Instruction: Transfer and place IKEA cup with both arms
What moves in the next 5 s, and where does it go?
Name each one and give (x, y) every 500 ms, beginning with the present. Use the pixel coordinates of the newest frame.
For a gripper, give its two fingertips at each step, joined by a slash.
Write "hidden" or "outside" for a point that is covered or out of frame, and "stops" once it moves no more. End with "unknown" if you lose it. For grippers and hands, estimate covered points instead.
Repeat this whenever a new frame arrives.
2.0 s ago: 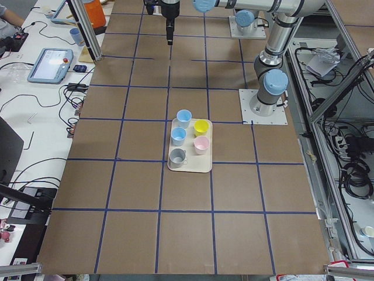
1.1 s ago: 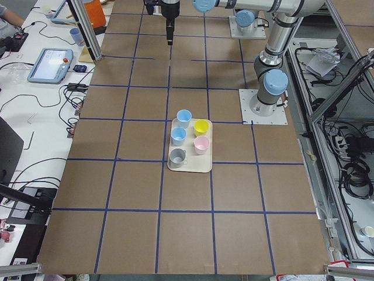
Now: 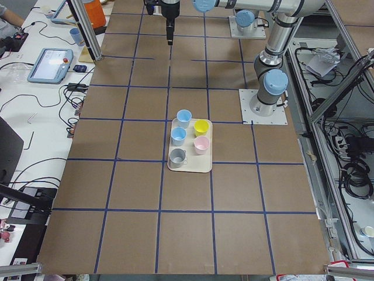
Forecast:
robot's left gripper: (170, 45)/(171, 33) (170, 45)/(171, 33) (170, 45)/(171, 33) (170, 45)/(171, 33) (170, 45)/(171, 33) (170, 45)/(170, 33) (170, 43)/(169, 28) (170, 34)/(167, 14) (168, 14)/outside (163, 1)/outside outside
robot's right gripper: outside outside outside outside outside outside outside outside outside/(156, 1) outside outside

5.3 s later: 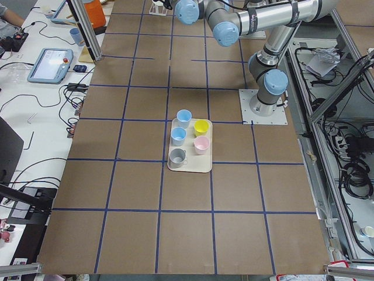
robot's left gripper: outside outside outside outside outside outside outside outside outside outside (163, 15)/(163, 14)

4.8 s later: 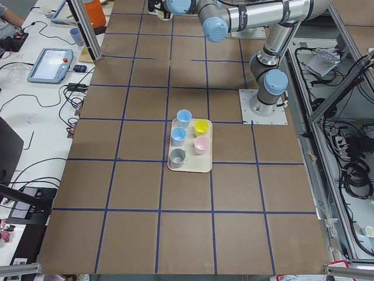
cream plastic cup: (165, 13) (164, 41) (175, 75) (187, 109) (197, 138) (204, 158) (201, 160) stops
robot's left gripper: (164, 4)/(164, 3) (162, 39)/(162, 39) (172, 79)/(172, 79) (191, 114)/(191, 113) (203, 142)/(203, 141) (206, 154)/(206, 153) (204, 155)/(204, 155) (202, 155)/(203, 154) (203, 155)/(203, 154) (203, 154)/(204, 153) (200, 159)/(206, 148)

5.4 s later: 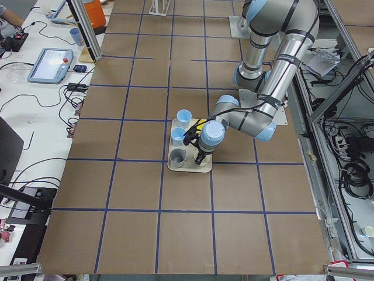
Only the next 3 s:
robot's left gripper: (200, 160)/(207, 147) (196, 158)/(204, 141) (184, 125)/(190, 107) (175, 83)/(178, 68) (174, 55)/(174, 42) (176, 43)/(176, 32) (177, 45)/(177, 32)

